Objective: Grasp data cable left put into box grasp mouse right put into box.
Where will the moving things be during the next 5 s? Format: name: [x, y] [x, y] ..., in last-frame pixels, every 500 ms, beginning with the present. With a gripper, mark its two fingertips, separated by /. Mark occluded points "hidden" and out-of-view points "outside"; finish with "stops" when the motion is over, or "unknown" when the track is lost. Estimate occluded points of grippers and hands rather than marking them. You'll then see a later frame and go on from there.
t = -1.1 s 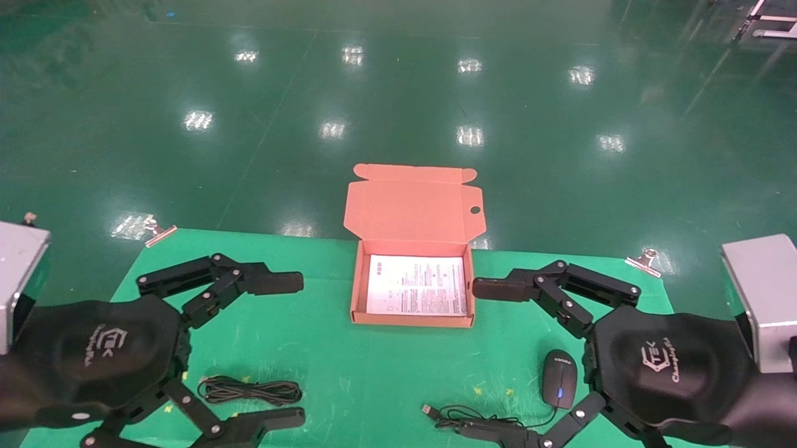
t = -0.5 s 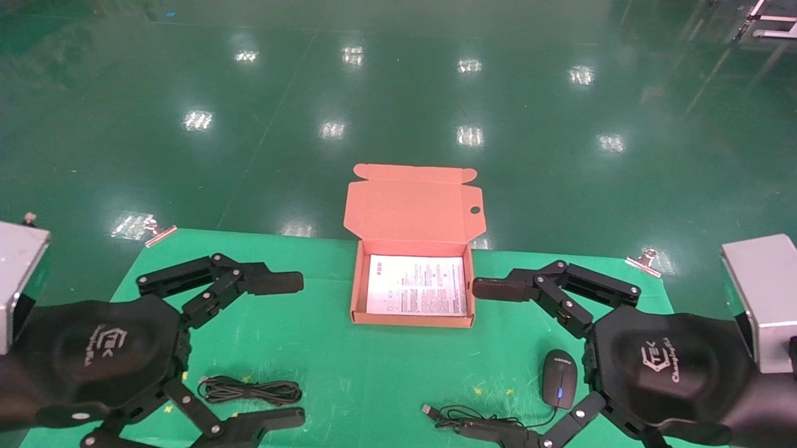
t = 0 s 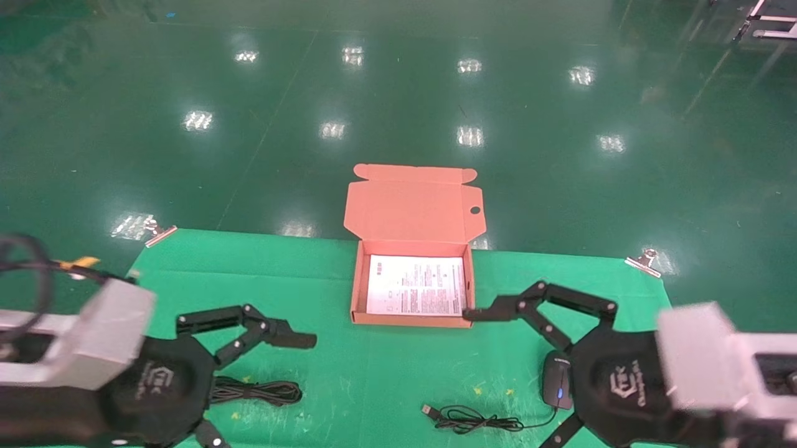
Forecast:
black coiled data cable: [250, 391] [250, 391] [250, 391] [250, 391] [250, 391] [250, 391] [250, 391] [251, 391] [259, 361] [278, 288] [298, 214]
black wired mouse: [559, 378] [559, 378] [559, 378] [559, 378] [559, 378] [559, 378] [559, 378] [559, 378] [545, 350] [508, 280] [472, 211]
robot's left gripper: [300, 438]/[306, 333] outside/[302, 396] outside/[256, 403] [232, 433]/[246, 377] [245, 427]/[251, 376] [239, 426]/[245, 377] [239, 422]/[244, 377] [242, 418]/[246, 384] [245, 409]/[246, 395] [248, 366]/[249, 359] [276, 254]/[277, 248]
robot's right gripper: [477, 428]/[479, 323] outside/[482, 373] [535, 439]/[502, 381] [527, 442]/[501, 388] outside/[485, 398] [504, 443]/[487, 393] [504, 439]/[488, 391] [500, 435]/[488, 398] [495, 425]/[489, 408] [513, 349]/[512, 344] [490, 187]/[491, 183]

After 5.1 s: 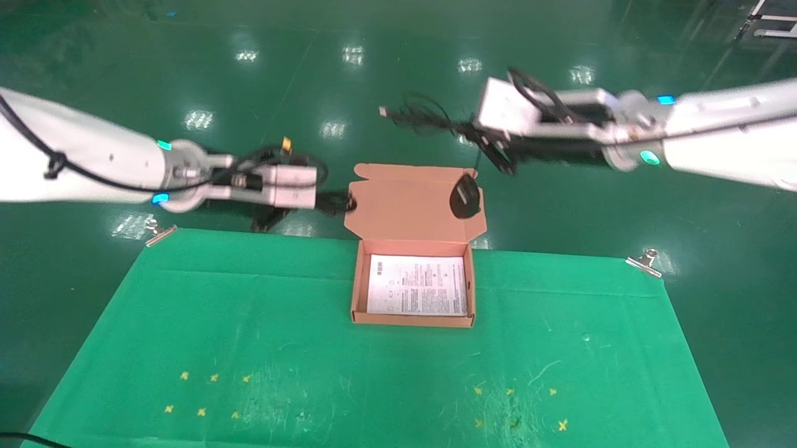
black coiled data cable: [301, 199] [300, 182] [286, 183] [251, 204] [242, 207] [243, 209] [326, 232] [390, 256] [404, 264] [407, 268] [409, 275]
black wired mouse: [464, 197] [448, 184] [430, 190] [408, 247] [394, 285] [400, 295] [411, 299] stops
robot's left gripper: [284, 232]/[285, 226] [298, 167]/[298, 161] [278, 194]/[279, 188] [237, 214]/[237, 208] [229, 217]/[229, 211] [235, 220]/[235, 214] [308, 241]/[308, 235] [375, 261]/[375, 256] [398, 269]/[399, 263] [392, 256]/[392, 243] [372, 200]/[372, 169]
robot's right gripper: [475, 162]/[476, 159] [422, 92]/[423, 88] [405, 129]/[405, 125] [396, 195]/[396, 192] [393, 226]/[394, 223] [418, 255]/[419, 252] [442, 248]/[445, 240] [514, 230]/[525, 205] [541, 230]/[560, 188] [547, 217]/[569, 172] [587, 181]/[612, 131]

